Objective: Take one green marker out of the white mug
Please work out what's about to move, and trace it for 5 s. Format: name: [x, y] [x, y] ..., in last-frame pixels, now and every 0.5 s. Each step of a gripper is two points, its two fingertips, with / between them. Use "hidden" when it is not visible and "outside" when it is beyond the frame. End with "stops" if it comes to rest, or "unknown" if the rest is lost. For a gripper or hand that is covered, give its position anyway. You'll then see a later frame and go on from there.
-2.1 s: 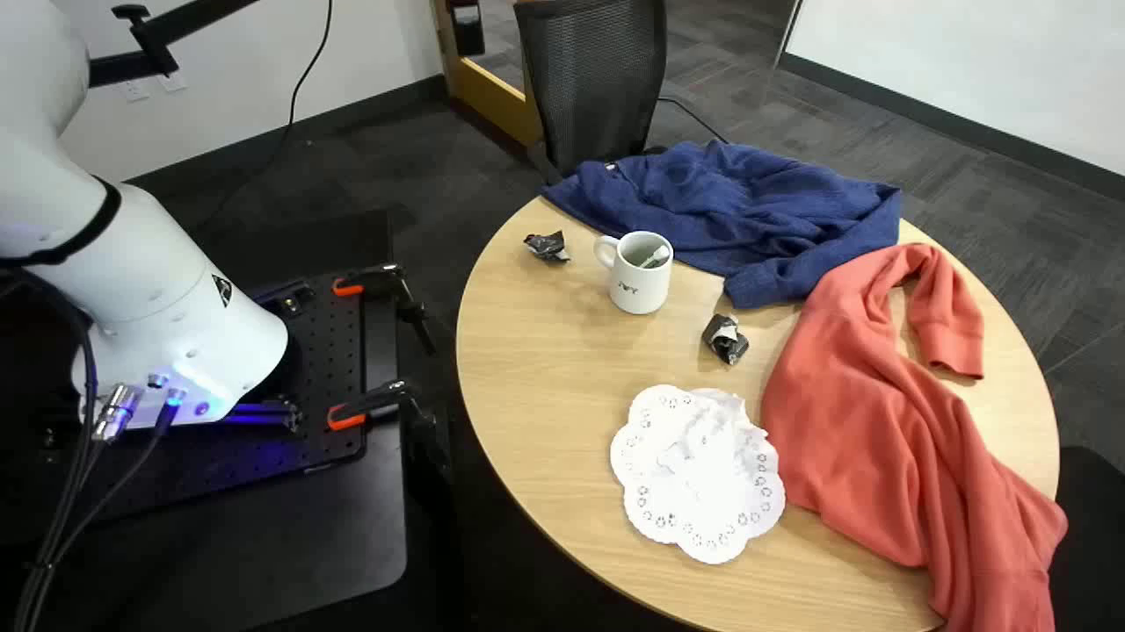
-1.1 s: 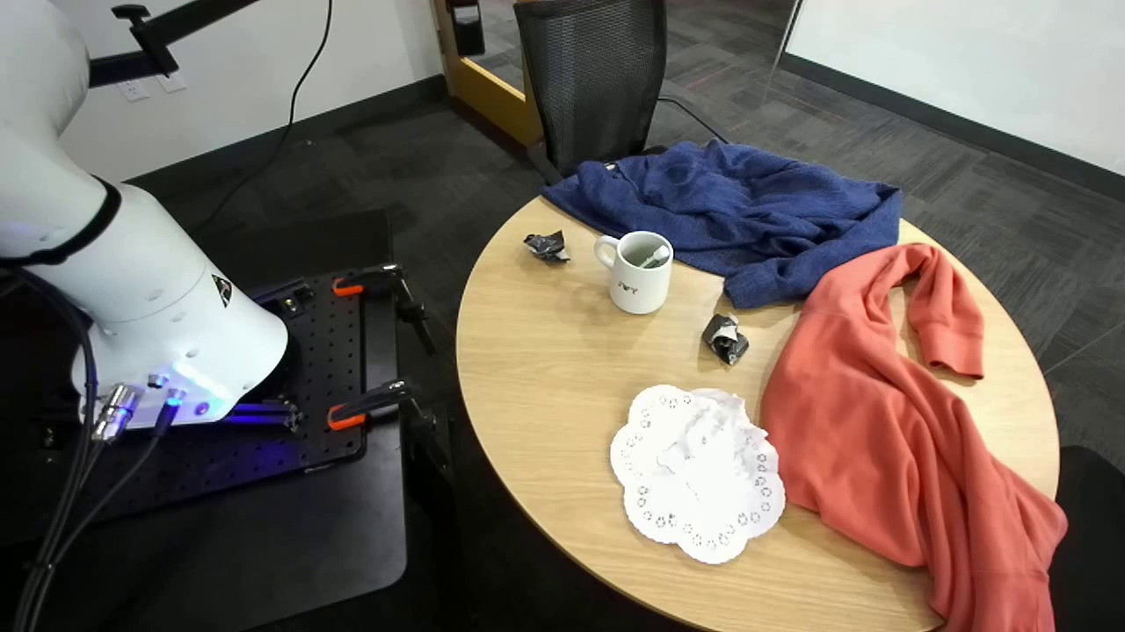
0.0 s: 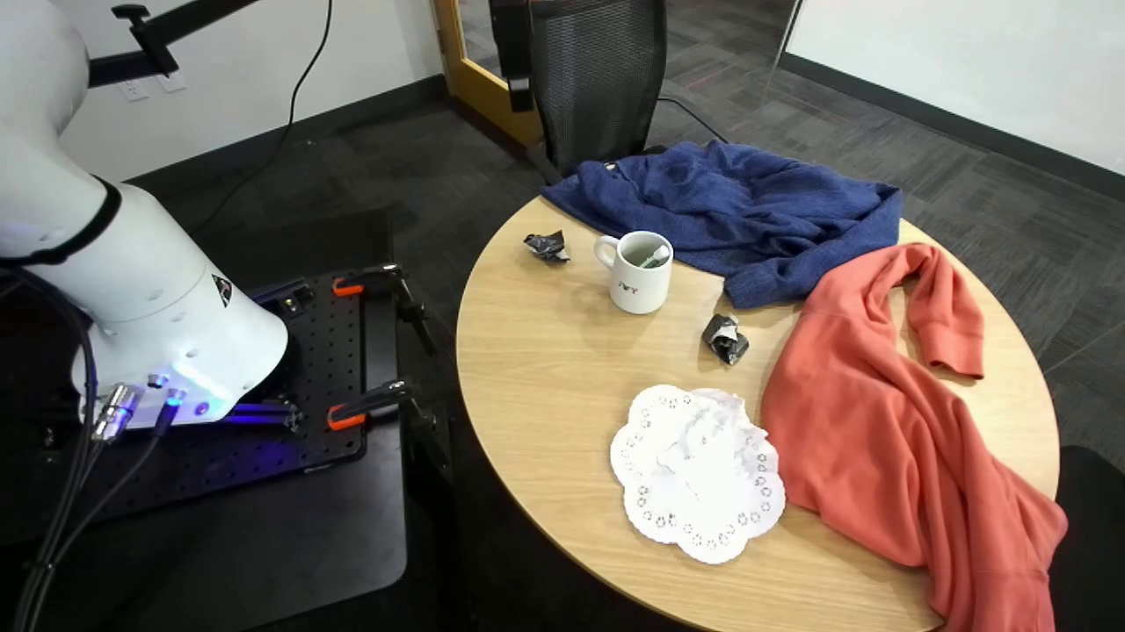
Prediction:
gripper: [527, 107]/[521, 66] [561, 146]/[562, 104] [592, 177]/[595, 138] [615, 191]/[618, 154] [615, 194]/[618, 157] [612, 212]/[614, 176] [630, 233]/[631, 197] [639, 244]/[639, 219] [644, 245]/[643, 225] [646, 251]/[645, 233] [649, 257]/[649, 239]

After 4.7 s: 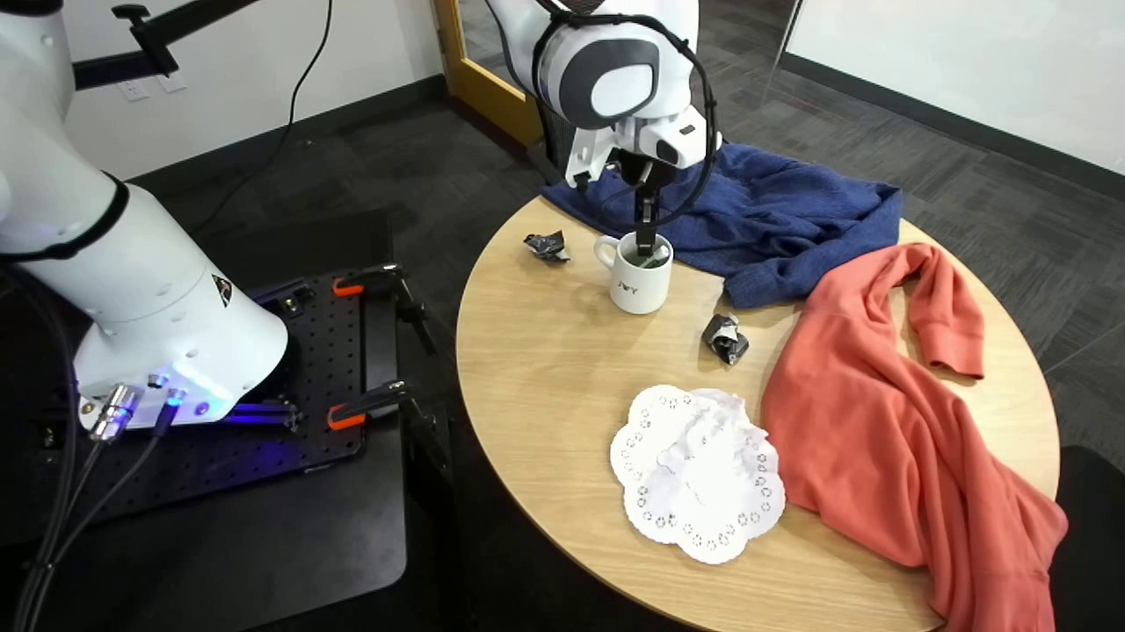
green and white marker: [645, 270] [645, 270] [645, 270] [642, 259] [643, 236] [629, 217] [615, 198] [592, 233] [578, 269] [565, 292] [568, 305]
gripper: [646, 253]/[646, 236] [652, 259]/[652, 241] [655, 259]/[654, 252] [654, 249]/[653, 241] [655, 219]/[655, 212] [649, 182]/[648, 175] [624, 177]/[625, 170] [601, 212]/[605, 205] [588, 257]/[593, 248] [574, 285]/[579, 277] [571, 294]/[579, 283]

